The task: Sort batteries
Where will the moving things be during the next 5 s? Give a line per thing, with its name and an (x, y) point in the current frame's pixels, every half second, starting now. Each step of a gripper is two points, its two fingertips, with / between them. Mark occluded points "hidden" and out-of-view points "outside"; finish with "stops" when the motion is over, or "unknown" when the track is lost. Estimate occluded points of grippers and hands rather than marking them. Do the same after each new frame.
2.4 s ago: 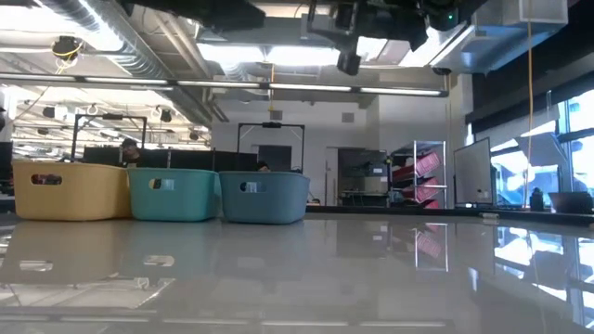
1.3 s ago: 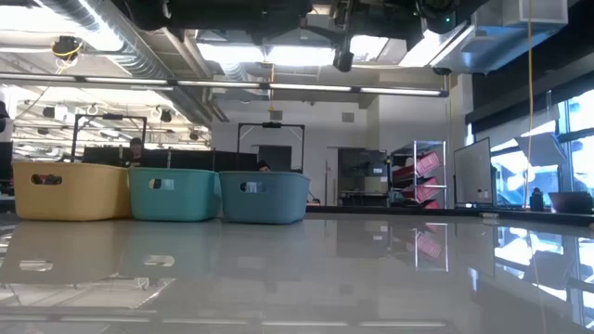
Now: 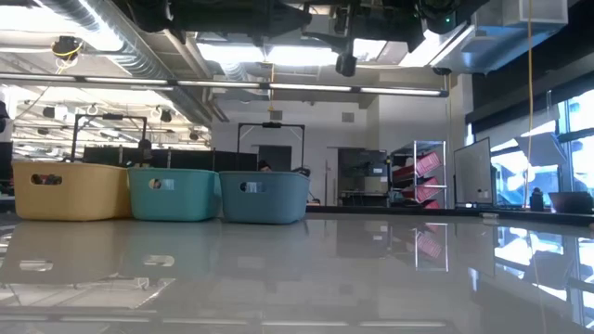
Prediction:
black cylindrical battery: (307, 14) (299, 11) (140, 108) hidden hidden hidden hidden hidden hidden hidden hidden
robot's left gripper: (309, 21)/(311, 18) (301, 16)/(302, 15) (150, 111)/(151, 110) (98, 176)/(101, 174) (141, 165)/(151, 154) (234, 89)/(238, 79) (236, 80)/(240, 71) (238, 73)/(242, 63) (238, 72)/(242, 62) (240, 62)/(244, 52) (240, 61)/(244, 50)
robot's right gripper: (306, 5)/(304, 31) (312, 15)/(311, 39) (324, 45)/(324, 66) (326, 47)/(326, 69) (344, 67)/(346, 90) (466, 130)/(474, 145) outside outside/(583, 208) outside/(584, 225) outside/(583, 231) outside/(580, 230)

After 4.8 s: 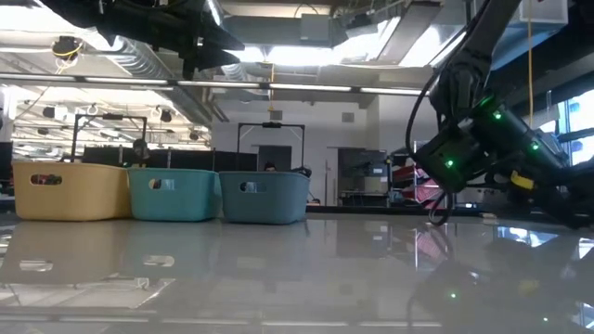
black cylindrical battery: hidden hidden (582, 226) (516, 225) (477, 222) (457, 188) (387, 124) (332, 60) (311, 32) (306, 29) (303, 32)
robot's left gripper: (240, 61)/(244, 50) (240, 61)/(244, 50) (240, 60)/(244, 49) (240, 60)/(244, 49) (240, 61)/(244, 49) (240, 61)/(244, 48) (249, 56)/(253, 42) (272, 59)/(274, 42) (285, 31)/(282, 11) (301, 40)/(299, 22) (306, 39)/(305, 20)
robot's right gripper: outside/(580, 230) outside/(582, 231) (581, 231)/(578, 231) (509, 228)/(506, 228) (468, 221)/(467, 221) (447, 184)/(447, 185) (384, 118)/(384, 120) (323, 53)/(322, 55) (310, 20)/(309, 23) (308, 22)/(308, 24) (306, 29)/(306, 31)

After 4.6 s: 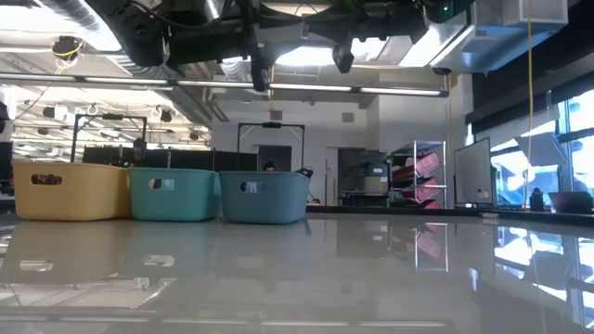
black cylindrical battery: (305, 29) (303, 33) (300, 38) (299, 40) (299, 40) (300, 40) (248, 74) (188, 114) hidden hidden hidden
robot's left gripper: (304, 40)/(303, 21) (307, 40)/(305, 21) (307, 47)/(306, 28) (306, 49)/(305, 33) (305, 45)/(305, 42) (305, 45)/(305, 42) (303, 52)/(303, 49) (184, 118)/(185, 116) (103, 160)/(105, 158) (109, 171)/(123, 161) (181, 130)/(189, 120)
robot's right gripper: (307, 22)/(306, 24) (306, 30)/(306, 32) (298, 36)/(298, 39) (297, 38)/(297, 41) (298, 38)/(298, 40) (298, 38)/(298, 42) (303, 27)/(302, 51) (321, 43)/(320, 70) (318, 53)/(319, 77) (315, 61)/(319, 83) (380, 110)/(391, 129)

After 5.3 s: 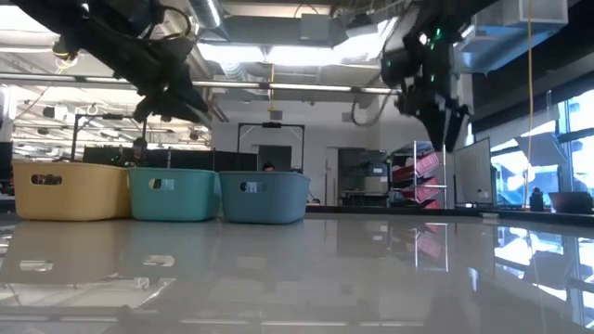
small silver battery: (490, 215) (490, 215) (490, 215) (490, 215) (490, 215) (490, 215) (490, 215) (490, 215) (490, 215) (497, 216) (509, 218)
robot's left gripper: (200, 121)/(207, 113) (206, 117)/(213, 106) (211, 109)/(218, 98) (210, 110)/(217, 99) stops
robot's right gripper: (437, 151)/(449, 152) (458, 190)/(473, 187) (451, 199)/(463, 200) (460, 189)/(463, 187) (469, 191)/(473, 187) (471, 192)/(477, 189) (474, 191)/(475, 190) (481, 194)/(481, 194) (484, 210)/(484, 210) (477, 211)/(477, 211) (499, 191)/(499, 191)

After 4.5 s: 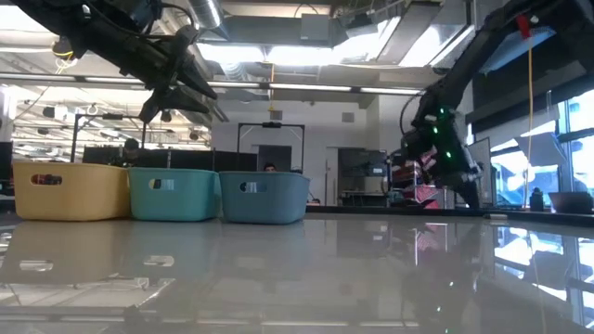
small silver battery: (497, 216) (509, 218) (522, 219) (531, 220) (455, 178) (350, 91) (319, 64) (309, 55) (306, 54) (301, 55) (297, 59)
robot's left gripper: (209, 112)/(216, 100) (207, 113)/(215, 103) (208, 113)/(215, 102) (210, 110)/(217, 99) (211, 108)/(218, 97) (254, 71)/(256, 54) (291, 61)/(290, 44) (306, 59)/(306, 41) (308, 64)/(309, 46) (308, 66)/(309, 48) (307, 74)/(308, 56)
robot's right gripper: (477, 211)/(477, 211) (499, 191)/(499, 191) (521, 214)/(513, 211) (527, 226)/(526, 226) (465, 193)/(465, 193) (340, 85)/(340, 87) (315, 54)/(315, 56) (311, 51)/(311, 53) (311, 46)/(311, 48) (300, 53)/(300, 56) (299, 54)/(300, 56)

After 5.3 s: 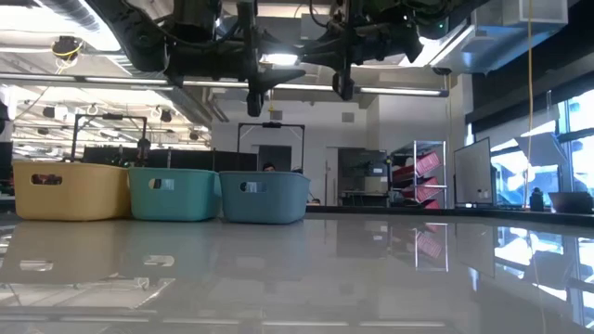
small silver battery: (298, 60) (299, 63) (300, 65) (300, 65) (278, 88) hidden hidden hidden hidden hidden hidden
robot's left gripper: (306, 72)/(306, 55) (305, 69)/(305, 59) (305, 66)/(305, 63) (305, 65)/(305, 62) (283, 92)/(283, 89) (179, 151)/(180, 149) (178, 176)/(185, 172) (193, 151)/(200, 142) (225, 109)/(229, 96) (223, 113)/(229, 100) (222, 116)/(230, 103)
robot's right gripper: (300, 54)/(300, 56) (300, 56)/(300, 58) (301, 57)/(301, 60) (300, 52)/(302, 71) (321, 55)/(322, 81) (350, 68)/(353, 90) (344, 63)/(351, 88) (441, 99)/(454, 119) (590, 181)/(576, 177) outside outside

